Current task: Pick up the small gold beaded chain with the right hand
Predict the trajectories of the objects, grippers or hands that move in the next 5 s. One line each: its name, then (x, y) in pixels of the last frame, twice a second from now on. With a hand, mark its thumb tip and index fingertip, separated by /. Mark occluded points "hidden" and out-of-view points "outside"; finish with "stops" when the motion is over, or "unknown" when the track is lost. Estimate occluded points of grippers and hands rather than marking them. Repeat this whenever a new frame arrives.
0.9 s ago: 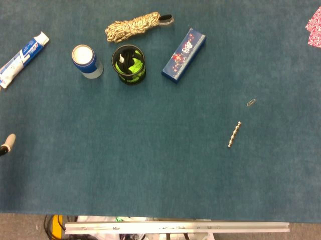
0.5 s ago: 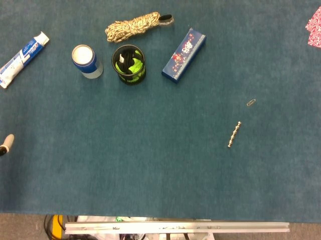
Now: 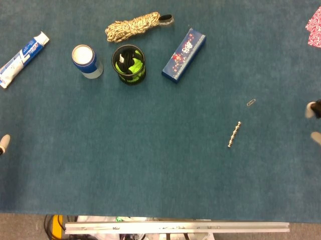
small gold beaded chain: (234, 134) (234, 134) (234, 134) (234, 134) (234, 134) (234, 134) (234, 134) (234, 134) (234, 133) (236, 131) (238, 126)
left robot hand: (8, 136)/(0, 90) (6, 137)/(0, 91) (6, 137)/(0, 91) (3, 137)/(0, 92) (0, 139)/(0, 93) (0, 140)/(0, 94) (0, 140)/(0, 94) (0, 140)/(0, 94) outside outside (1, 138)/(0, 93)
right robot hand: (312, 134)/(308, 116) (275, 144)/(263, 130) (255, 143)/(243, 132) (242, 143)/(231, 135) (236, 143)/(227, 138) (233, 141)/(225, 139) (232, 141)/(226, 139) (233, 141)/(228, 140) (233, 141)/(229, 139) (233, 140)/(230, 138) (234, 137)/(232, 135)

